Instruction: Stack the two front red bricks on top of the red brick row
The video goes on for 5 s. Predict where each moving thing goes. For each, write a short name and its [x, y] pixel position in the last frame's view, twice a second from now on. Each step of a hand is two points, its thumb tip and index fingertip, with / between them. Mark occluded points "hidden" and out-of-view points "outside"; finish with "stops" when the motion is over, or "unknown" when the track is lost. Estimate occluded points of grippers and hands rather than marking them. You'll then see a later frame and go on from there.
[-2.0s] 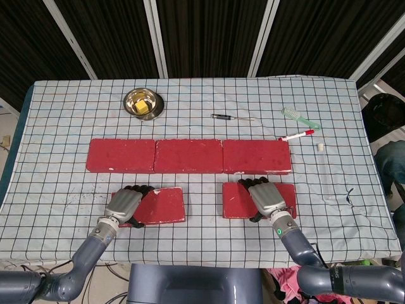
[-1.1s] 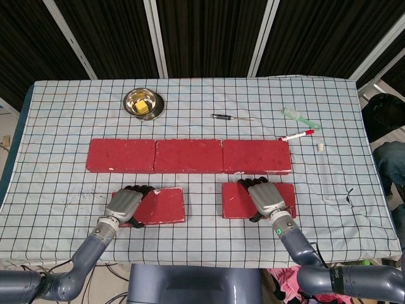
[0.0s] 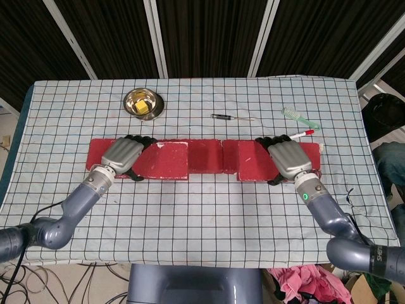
red brick: [149, 160] [149, 141] [150, 148] stops
red brick: [279, 161] [251, 144] [235, 152] [228, 151] stops
left robot hand: [143, 179]/[156, 141] [144, 158]/[157, 122] [144, 163]/[158, 129] stops
right robot hand: [268, 183]/[256, 140] [241, 162]/[230, 123] [225, 168]/[214, 132] [220, 167]/[208, 132] [217, 166]/[206, 131] stops

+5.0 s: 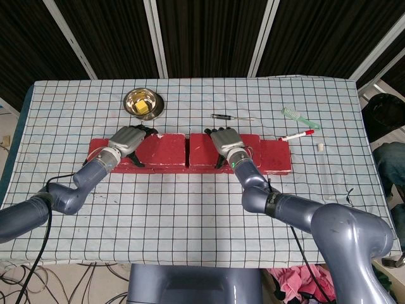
right robot hand: [215, 167]/[204, 131] [216, 167]/[205, 130] [216, 167]/[205, 130] [216, 167]/[204, 130] [216, 167]/[204, 130] [215, 166]/[203, 129] [215, 165]/[204, 127] [224, 160]/[213, 117] [231, 158]/[223, 116] [235, 158]/[227, 115] [236, 159]/[228, 116]

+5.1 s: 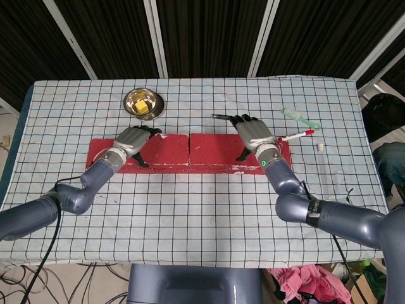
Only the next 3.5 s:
left robot hand: [148, 166]/[161, 132] [149, 167]/[162, 131] [149, 167]/[162, 131] [148, 167]/[162, 131] [145, 165]/[159, 127] [130, 164]/[142, 121] [77, 191]/[79, 144] [44, 239]/[37, 193]
right robot hand: [236, 160]/[228, 117] [238, 160]/[231, 117] [239, 160]/[232, 118] [241, 160]/[233, 118] [243, 161]/[235, 118] [261, 166]/[254, 120] [317, 202]/[316, 153] [344, 250]/[350, 201]

